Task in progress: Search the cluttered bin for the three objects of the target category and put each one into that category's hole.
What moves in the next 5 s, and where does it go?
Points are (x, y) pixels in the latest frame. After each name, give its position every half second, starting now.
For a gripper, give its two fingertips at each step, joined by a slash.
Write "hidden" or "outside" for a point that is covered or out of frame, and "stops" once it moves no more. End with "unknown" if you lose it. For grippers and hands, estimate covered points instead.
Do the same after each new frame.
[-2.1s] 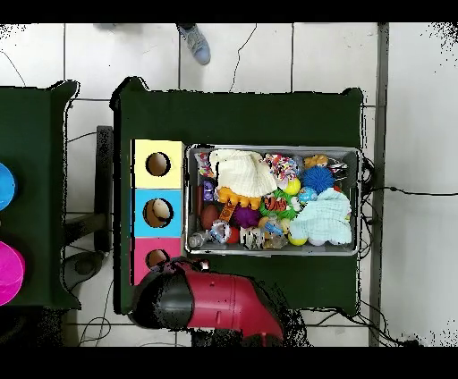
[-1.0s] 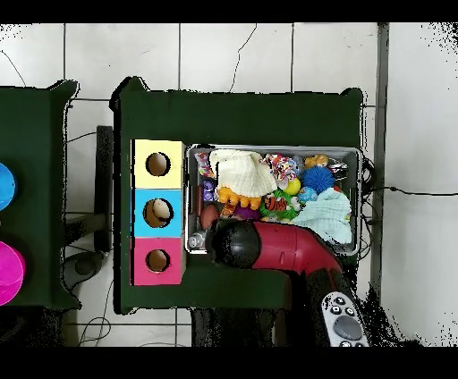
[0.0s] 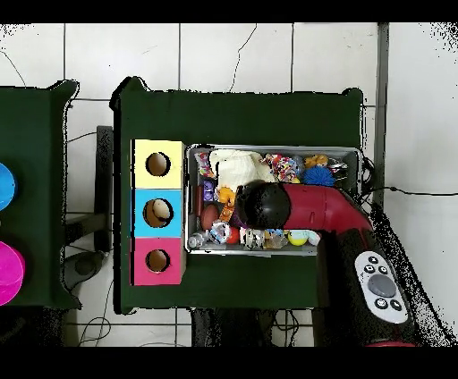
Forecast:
gripper: (253, 191)/(268, 189) (262, 172)/(277, 171) (276, 148)/(291, 147) (285, 155)/(299, 153) (293, 163)/(306, 161) (282, 164)/(295, 162) (270, 164)/(283, 161) (265, 167)/(278, 165) (263, 165)/(276, 162) (261, 156)/(271, 153) (267, 154)/(267, 154)

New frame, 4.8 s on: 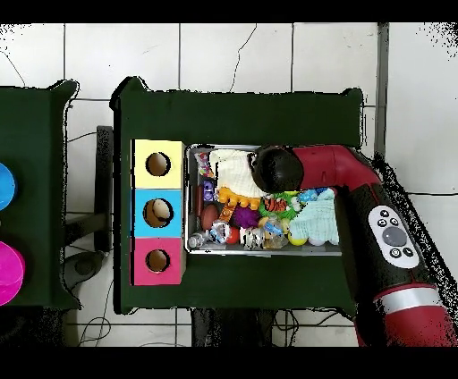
gripper: (267, 154)/(267, 154) (267, 155)/(267, 155) (264, 157)/(271, 156) (262, 159)/(275, 155) (268, 157)/(281, 153) (274, 170)/(287, 166) (275, 171)/(287, 167) (280, 170)/(280, 170) (278, 172)/(278, 172) (276, 172)/(276, 172) (245, 161)/(245, 161)

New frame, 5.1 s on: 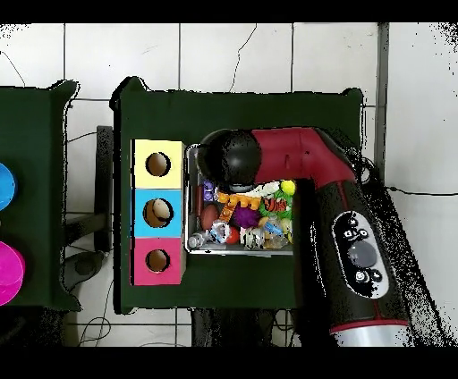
gripper: (234, 161)/(234, 161) (195, 160)/(195, 160) (186, 162)/(186, 162) (180, 166)/(180, 166) (162, 168)/(162, 168) (163, 169)/(163, 169) (167, 168)/(167, 168) (158, 170)/(173, 168) (153, 172)/(168, 169) (150, 169)/(165, 167) (150, 163)/(166, 161)

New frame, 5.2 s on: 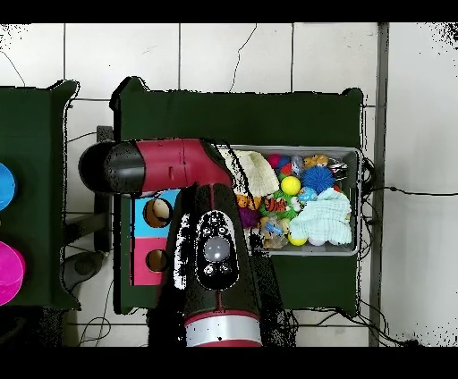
gripper: (149, 162)/(165, 160) (147, 157)/(164, 155) (154, 158)/(171, 156) (163, 158)/(167, 158) (162, 160)/(162, 160) (160, 165)/(160, 165) (159, 163)/(159, 163) (163, 162)/(163, 162) (168, 160)/(168, 160) (163, 162)/(163, 162) (163, 164)/(163, 164)

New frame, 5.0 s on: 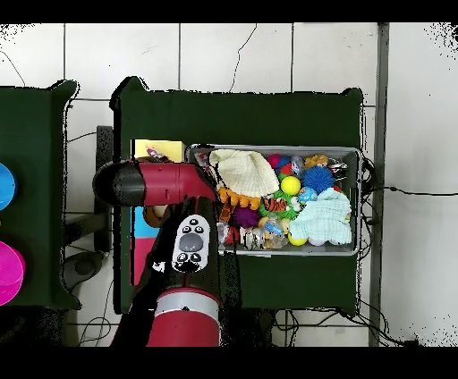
gripper: (163, 164)/(163, 164) (165, 165)/(165, 165) (163, 165)/(163, 165) (162, 168)/(162, 168) (163, 168)/(163, 168) (161, 165)/(161, 165) (158, 164)/(158, 164) (158, 166)/(158, 166) (160, 162)/(160, 162) (178, 151)/(178, 151) (198, 145)/(198, 145)

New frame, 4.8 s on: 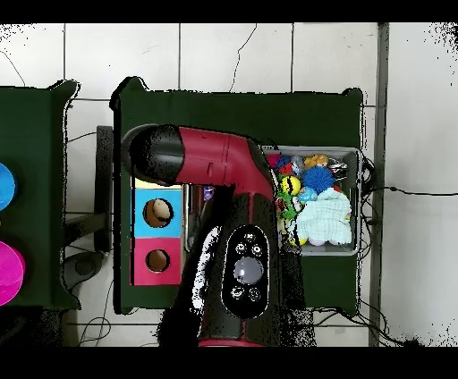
gripper: (190, 146)/(190, 146) (211, 143)/(211, 143) (225, 139)/(225, 139) (230, 145)/(230, 145) (232, 146)/(232, 146) (240, 144)/(244, 144) (235, 144)/(251, 144) (233, 131)/(249, 130) (241, 128)/(256, 127) (237, 143)/(252, 140) (230, 150)/(244, 147)

